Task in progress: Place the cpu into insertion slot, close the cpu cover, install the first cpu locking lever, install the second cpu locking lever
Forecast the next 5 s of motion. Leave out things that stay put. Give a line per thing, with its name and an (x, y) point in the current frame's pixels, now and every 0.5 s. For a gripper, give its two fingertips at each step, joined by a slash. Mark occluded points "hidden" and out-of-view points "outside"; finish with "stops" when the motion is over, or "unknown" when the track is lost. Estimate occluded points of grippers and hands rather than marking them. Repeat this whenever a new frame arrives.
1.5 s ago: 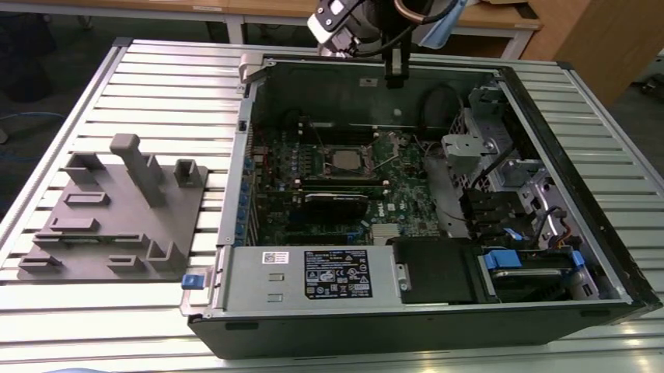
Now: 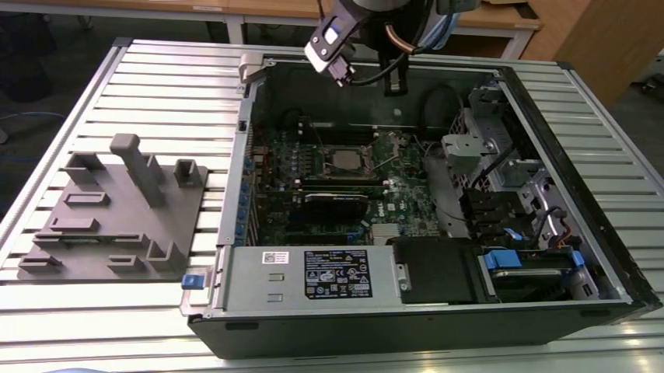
gripper: (397, 94)/(397, 94) (397, 95)/(397, 95) (398, 97)/(398, 96) (389, 100)/(389, 100) (378, 103)/(378, 103) (370, 110)/(370, 110) (371, 122)/(371, 122) (372, 132)/(372, 132) (373, 134)/(373, 133) (369, 129)/(369, 129) (362, 127)/(362, 127)

